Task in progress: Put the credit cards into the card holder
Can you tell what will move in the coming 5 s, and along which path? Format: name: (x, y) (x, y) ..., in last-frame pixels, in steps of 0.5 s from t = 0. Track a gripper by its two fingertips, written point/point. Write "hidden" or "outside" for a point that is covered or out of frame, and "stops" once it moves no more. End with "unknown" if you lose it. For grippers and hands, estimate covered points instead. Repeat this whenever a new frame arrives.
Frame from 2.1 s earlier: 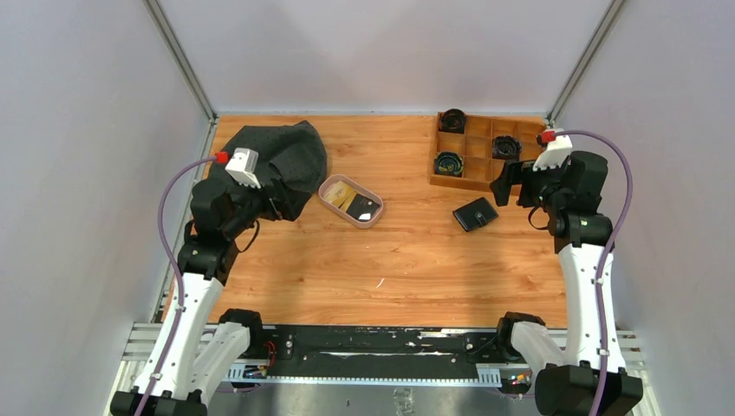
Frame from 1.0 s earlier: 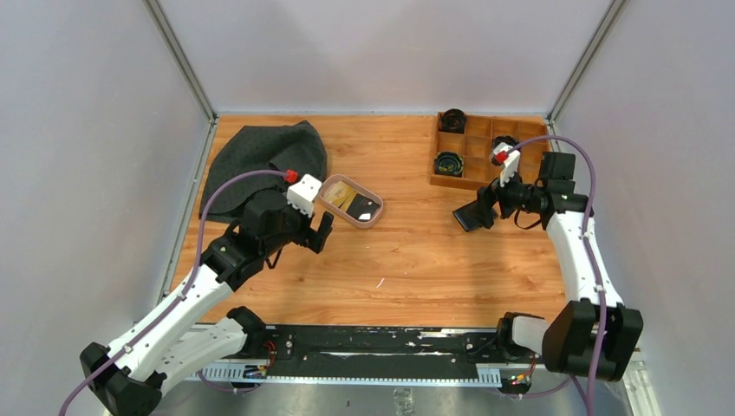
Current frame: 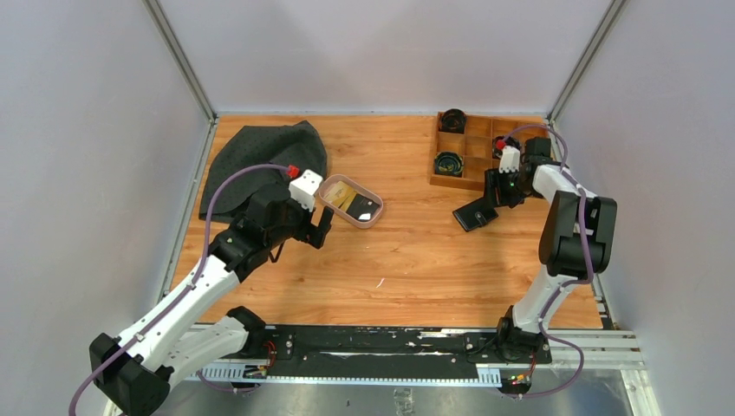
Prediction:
black card holder: (475, 214) (463, 218) (440, 237) (414, 260) (413, 262) (412, 261) (409, 258) (408, 263) (408, 263) (401, 259) (408, 266)
robot's left gripper: (300, 207)/(329, 224) (300, 207)/(330, 224) (330, 219)/(352, 241) (351, 257)/(371, 276) (363, 265)/(383, 270) (368, 264)/(387, 267) (364, 261)/(381, 266) (374, 258)/(394, 273) (390, 267)/(407, 271) (396, 268)/(397, 268) (379, 265)/(392, 265)
robot's right gripper: (482, 207)/(496, 205) (477, 211)/(481, 211) (444, 224)/(444, 224) (420, 249)/(424, 242) (420, 264)/(422, 248) (415, 261)/(416, 255) stops

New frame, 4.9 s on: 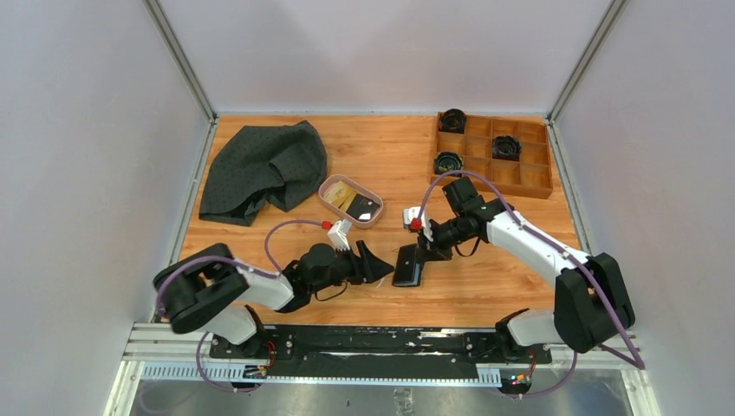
black card holder: (408, 265) (407, 268) (405, 267) (404, 265) (402, 265) (401, 267) (401, 267) (401, 268) (397, 269) (391, 269) (391, 269)
robot's left gripper: (380, 267)/(393, 266) (378, 268)/(397, 276) (382, 261)/(403, 273) (385, 265)/(398, 271) (377, 276)/(381, 278) (376, 279)/(381, 280) (378, 281)/(382, 282) (378, 282)/(382, 284) (375, 281)/(388, 286) (355, 277)/(374, 283) (367, 270)/(386, 287)
robot's right gripper: (416, 260)/(416, 259) (413, 265)/(413, 264) (414, 263)/(414, 262) (416, 260)/(416, 259) (425, 255)/(426, 254) (430, 257)/(433, 242) (418, 265)/(419, 261) (410, 266)/(411, 263) (391, 270)/(392, 268) (379, 264)/(380, 261) (391, 248)/(391, 243)

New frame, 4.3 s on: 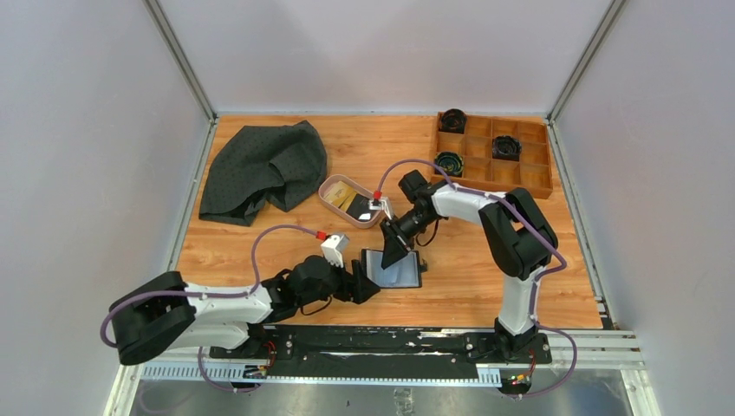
robot's left gripper: (361, 281)/(379, 286) (357, 268)/(376, 279) (377, 256)/(402, 281) (381, 256)/(407, 267) (386, 263)/(413, 270) (384, 265)/(411, 272) (386, 265)/(413, 272) (387, 264)/(417, 271) (388, 265)/(414, 271) (392, 266)/(408, 270) (391, 270)/(393, 270)
robot's right gripper: (382, 267)/(383, 264) (381, 259)/(381, 256) (427, 237)/(428, 227) (435, 237)/(437, 228) (437, 236)/(440, 227) (437, 236)/(440, 227) (437, 237)/(440, 228) (437, 237)/(440, 228) (437, 237)/(440, 228) (437, 237)/(440, 229) (428, 242)/(431, 236)

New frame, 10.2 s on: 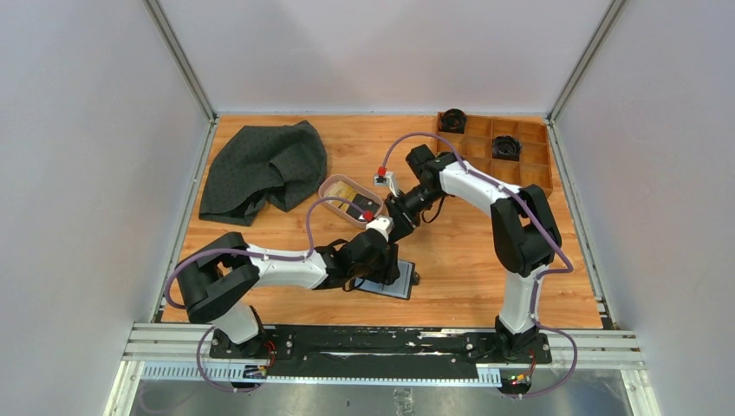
robot's left gripper: (384, 269)/(399, 274) (390, 271)/(390, 271) (384, 273)/(384, 273) (384, 273)/(384, 273) (384, 273)/(384, 273) (385, 273)/(385, 273) (385, 274)/(385, 274) (385, 274)/(385, 274) (379, 276)/(383, 276) (355, 265)/(360, 266) (330, 263)/(342, 265)
robot's right gripper: (388, 242)/(389, 240) (398, 251)/(399, 247) (408, 274)/(405, 262) (402, 287)/(395, 272) (401, 288)/(392, 271) (400, 290)/(391, 275) (395, 281)/(392, 275) (399, 292)/(396, 287) (395, 282)/(395, 282) (377, 267)/(377, 267) (370, 266)/(370, 266)

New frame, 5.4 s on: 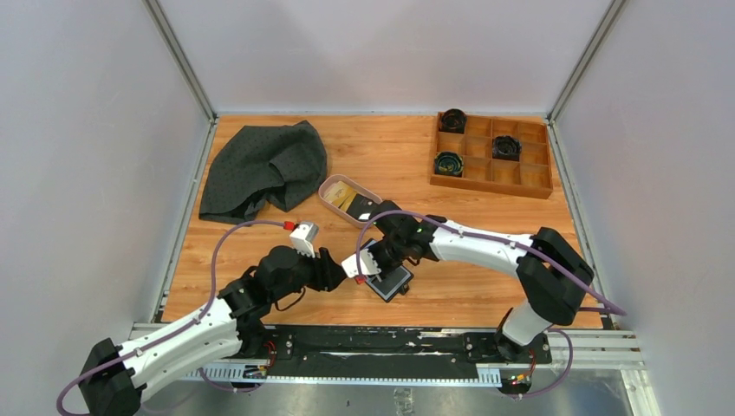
robot's left gripper: (336, 267)/(349, 270) (348, 273)/(362, 282) (360, 270)/(372, 284) (368, 272)/(375, 281) (376, 280)/(376, 280) (378, 281)/(378, 281) (379, 280)/(379, 280) (369, 268)/(369, 268) (349, 258)/(353, 258) (336, 251)/(360, 259) (354, 256)/(369, 262)
robot's right gripper: (371, 266)/(371, 266) (375, 275)/(375, 275) (376, 274)/(376, 274) (377, 274)/(377, 274) (379, 277)/(376, 271) (387, 278)/(386, 278) (387, 279)/(387, 279) (385, 279)/(385, 279) (386, 281)/(385, 279) (389, 275)/(387, 271) (400, 260)/(399, 256)

